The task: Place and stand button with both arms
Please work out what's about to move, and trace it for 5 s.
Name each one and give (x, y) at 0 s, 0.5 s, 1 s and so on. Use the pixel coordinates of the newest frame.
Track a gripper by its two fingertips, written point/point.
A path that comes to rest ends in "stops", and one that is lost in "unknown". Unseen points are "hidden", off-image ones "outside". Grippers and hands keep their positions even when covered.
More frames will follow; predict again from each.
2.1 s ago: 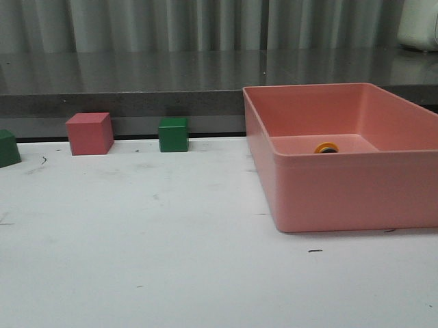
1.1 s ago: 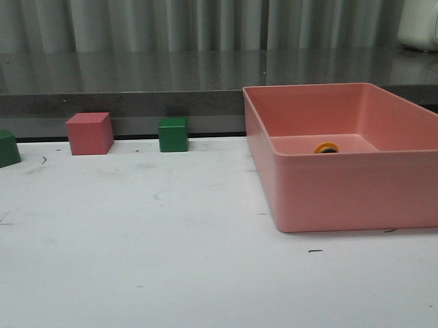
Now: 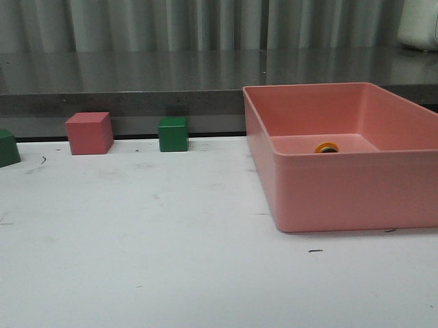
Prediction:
yellow-capped push button: (333, 164) (333, 164) (333, 164) (333, 164) (333, 164) (333, 164) hidden (337, 89) (198, 103) (109, 125) (128, 164)
robot's right gripper: outside outside outside (425, 55)/outside (328, 114)/(375, 120) (313, 159)/(353, 163) (321, 171)/(346, 174) (320, 99)/(346, 102) (200, 51)/(231, 55) (94, 156)/(130, 158) (130, 208)/(161, 207)

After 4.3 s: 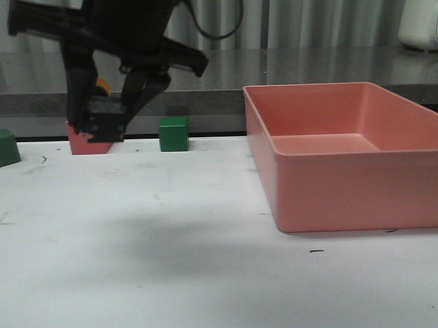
yellow-capped push button: (103, 112) (122, 150) (141, 188) (149, 204) stops
robot's right gripper: (80, 117)/(119, 121) (128, 196)/(159, 196) (130, 210)/(161, 210) (132, 213)/(165, 213) (124, 188)/(165, 188) (141, 120)/(141, 120) (142, 51)/(142, 51) (361, 12)/(361, 12) outside outside outside

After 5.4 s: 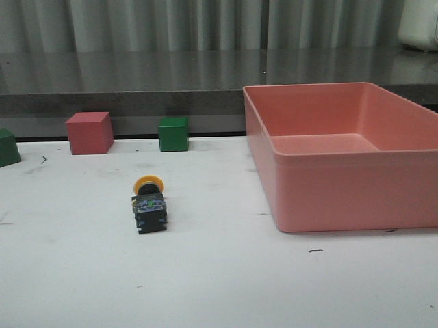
yellow-capped push button: (149, 204) (149, 204) (149, 204) (149, 204) (149, 204) (149, 204) (150, 187) (152, 165) (154, 142) (134, 91) (115, 71)
robot's left gripper: outside (6, 93)/(71, 87) (80, 151)/(138, 150) (115, 177)/(163, 174) (120, 191)/(164, 187) (125, 190)/(166, 186) (134, 209)/(176, 208) (139, 210)/(165, 209) (147, 169)/(172, 168) (133, 77)/(157, 75) (109, 44)/(134, 41)

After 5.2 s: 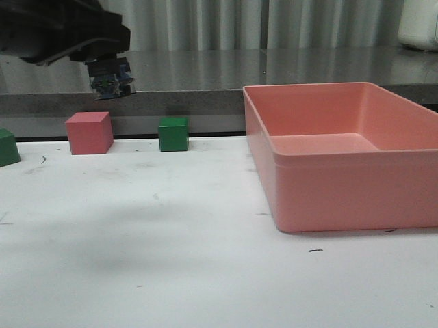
yellow-capped push button: (108, 68) (103, 134) (112, 170) (114, 185) (116, 186) (118, 189) stops
robot's left gripper: (102, 40)/(126, 37) (96, 115)/(119, 116) (108, 163)/(129, 165) (110, 172)/(132, 175) (112, 172)/(133, 175) (112, 172)/(142, 177) (112, 129)/(142, 136) (81, 61)/(92, 63) outside outside outside

